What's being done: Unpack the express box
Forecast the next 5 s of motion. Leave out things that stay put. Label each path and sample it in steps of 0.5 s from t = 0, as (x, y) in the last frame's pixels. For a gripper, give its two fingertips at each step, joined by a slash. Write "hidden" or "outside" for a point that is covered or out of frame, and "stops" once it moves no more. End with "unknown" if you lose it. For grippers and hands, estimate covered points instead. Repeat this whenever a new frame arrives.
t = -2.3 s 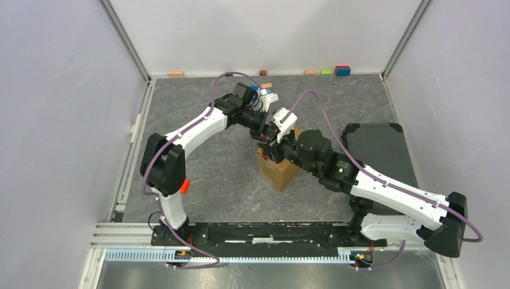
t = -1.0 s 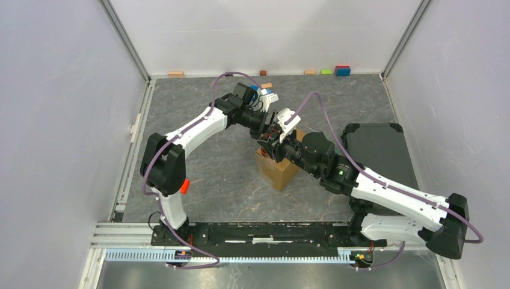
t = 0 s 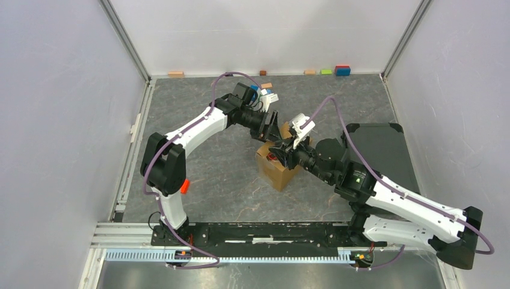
robot's left gripper: (273, 143)/(283, 145) (273, 144)/(283, 145) (273, 145)/(283, 146) (262, 143)/(275, 145) (264, 146)/(268, 146) (268, 139)/(270, 139) (266, 134)/(271, 135) (275, 110)/(290, 117) (284, 130)/(298, 139) (288, 130)/(301, 139) (301, 122)/(311, 127)

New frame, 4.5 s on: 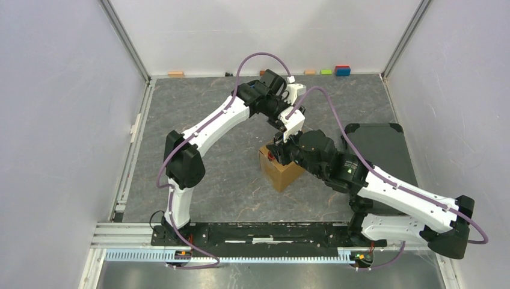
red utility knife: (274, 150) (274, 150) (274, 150) (275, 151) (274, 153) (275, 155) (276, 156) (276, 156) (277, 156) (282, 150) (286, 142)
robot's left gripper: (288, 129)/(301, 138) (301, 123)/(312, 128) (306, 137)/(313, 139) (304, 137)/(310, 140) (304, 137)/(308, 141) (303, 138)/(307, 142) (302, 137)/(307, 142) (303, 137)/(307, 142) (304, 136)/(308, 141) (303, 137)/(308, 141) (269, 109)/(280, 110)
robot's right gripper: (269, 143)/(272, 140) (268, 143)/(272, 140) (269, 143)/(273, 140) (270, 146)/(273, 143) (268, 148)/(272, 145) (269, 151)/(273, 149) (269, 152)/(273, 149) (268, 152)/(271, 149) (271, 150)/(275, 147) (278, 144)/(282, 141) (282, 131)/(285, 128)

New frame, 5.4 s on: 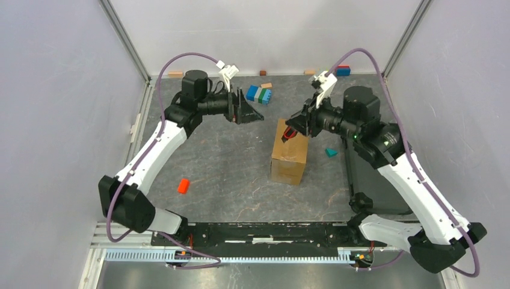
red utility knife: (291, 132) (286, 138) (285, 138) (275, 107) (269, 108) (274, 113) (278, 111) (281, 104) (285, 106) (293, 115) (295, 120)
robot's left gripper: (255, 112)/(263, 117) (280, 131)/(280, 142) (288, 140)/(288, 140) (274, 119)/(274, 119) (268, 119)/(269, 118) (275, 124)/(276, 124) (276, 125)/(277, 124) (278, 116)/(279, 116) (281, 117)/(281, 117) (291, 127)/(291, 128) (292, 132)/(292, 132)
robot's right gripper: (287, 120)/(290, 117) (280, 128)/(282, 125) (280, 126)/(282, 123) (293, 115)/(314, 108) (296, 145)/(316, 143) (288, 152)/(305, 152) (277, 162)/(294, 161) (283, 162)/(300, 163) (294, 128)/(316, 125) (281, 113)/(299, 105) (288, 105)/(294, 101)

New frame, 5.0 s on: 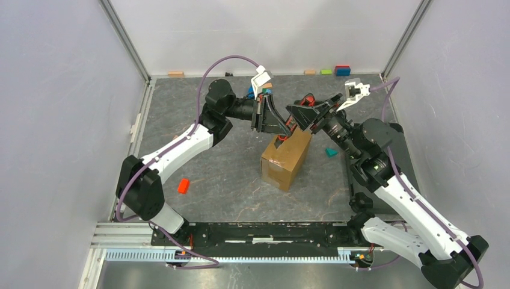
brown cardboard box: (286, 156) (286, 156) (286, 158) (285, 166) (282, 176) stops
red utility knife: (295, 120) (297, 122) (318, 135) (319, 150) (319, 149) (294, 153) (277, 160) (270, 164) (267, 165) (266, 166) (264, 168)
robot's left gripper: (292, 132)/(292, 132) (291, 126)/(291, 130) (280, 99)/(294, 101) (292, 131)/(302, 134) (290, 143)/(302, 148) (258, 143)/(271, 146) (257, 160)/(268, 162) stops
robot's right gripper: (288, 105)/(294, 101) (291, 106)/(294, 104) (319, 123)/(323, 122) (317, 136)/(321, 136) (312, 137)/(315, 135) (289, 133)/(292, 131) (257, 155)/(260, 152) (258, 157)/(261, 154) (257, 152)/(260, 149) (256, 155)/(259, 153) (254, 157)/(257, 154)

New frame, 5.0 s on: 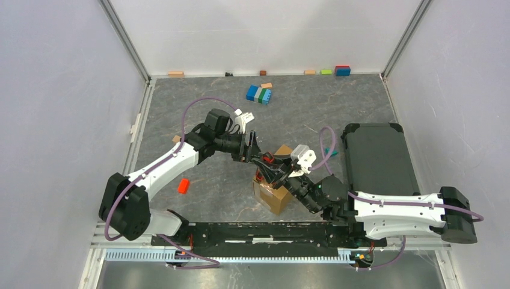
brown cardboard box: (281, 178) (281, 178) (283, 180) (284, 180) (287, 179) (289, 178) (290, 177) (291, 177) (292, 175) (295, 171) (295, 170)
red utility knife: (264, 168) (263, 170) (264, 172) (263, 168) (264, 166) (266, 163) (267, 163) (269, 161) (272, 158) (278, 155) (278, 155)
robot's right gripper: (254, 157)/(257, 154) (252, 161)/(255, 157) (252, 164)/(255, 160) (252, 158)/(255, 155) (258, 149)/(261, 146) (257, 152)/(260, 149) (257, 155)/(260, 152) (259, 152)/(262, 149) (265, 147)/(268, 145) (274, 140)/(277, 138) (275, 140)/(279, 138)

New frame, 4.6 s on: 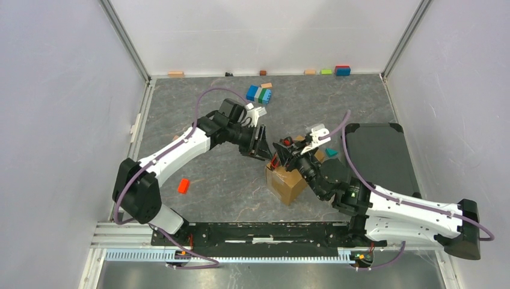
red utility knife: (280, 155) (278, 155) (276, 156) (274, 156) (275, 158) (277, 159) (279, 162) (283, 165) (287, 167) (287, 166) (284, 160)
robot's left gripper: (266, 159)/(273, 159) (268, 159)/(272, 160) (269, 159)/(273, 160) (269, 159)/(273, 160) (269, 160)/(273, 160) (269, 160)/(273, 160) (270, 159)/(274, 159) (271, 159)/(274, 159) (271, 159)/(274, 159) (271, 157)/(275, 157) (268, 147)/(277, 148)
robot's right gripper: (276, 140)/(279, 139) (271, 141)/(275, 139) (264, 147)/(267, 144) (264, 147)/(267, 144) (266, 148)/(270, 145) (268, 151)/(271, 148) (270, 154)/(273, 151) (274, 158)/(277, 155) (282, 163)/(285, 160) (283, 163)/(286, 160) (281, 152)/(284, 150)

